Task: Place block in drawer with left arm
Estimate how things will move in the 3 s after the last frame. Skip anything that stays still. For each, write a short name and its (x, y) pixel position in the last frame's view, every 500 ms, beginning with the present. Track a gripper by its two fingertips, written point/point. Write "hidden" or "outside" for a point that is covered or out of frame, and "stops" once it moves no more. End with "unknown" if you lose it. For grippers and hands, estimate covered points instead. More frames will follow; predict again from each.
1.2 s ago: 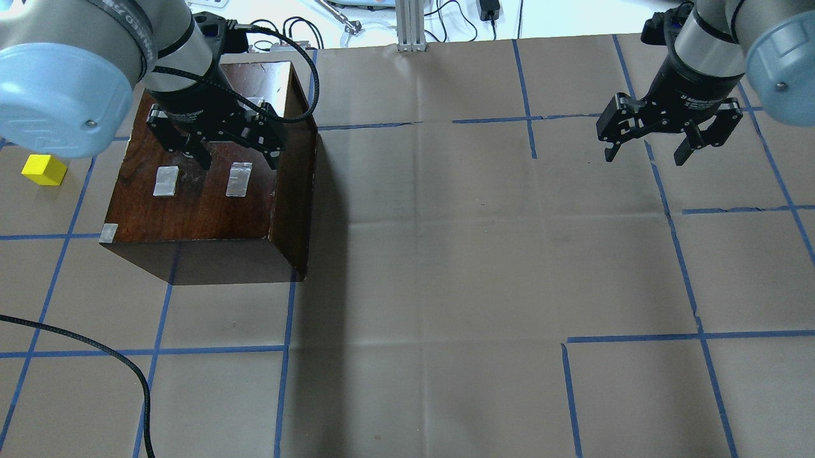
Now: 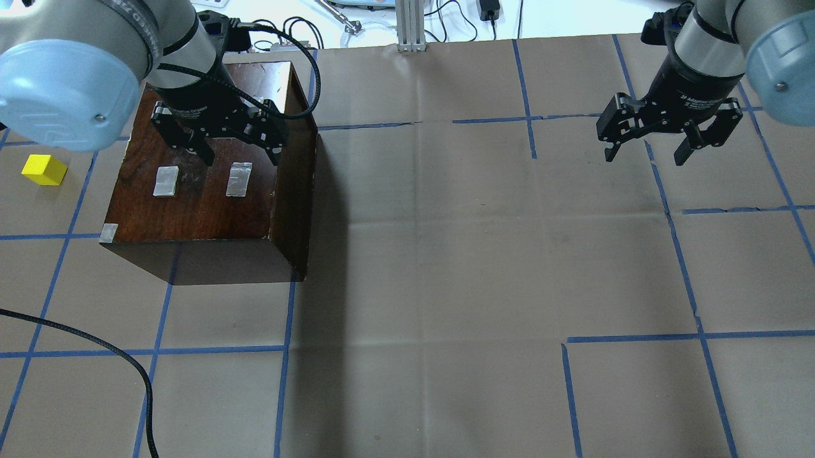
robot's left gripper: (198, 159)/(264, 158) (188, 154)/(254, 153) (77, 143)/(141, 140) outside/(49, 154) outside/(43, 152) (39, 177)/(76, 163) (71, 182)/(105, 167)

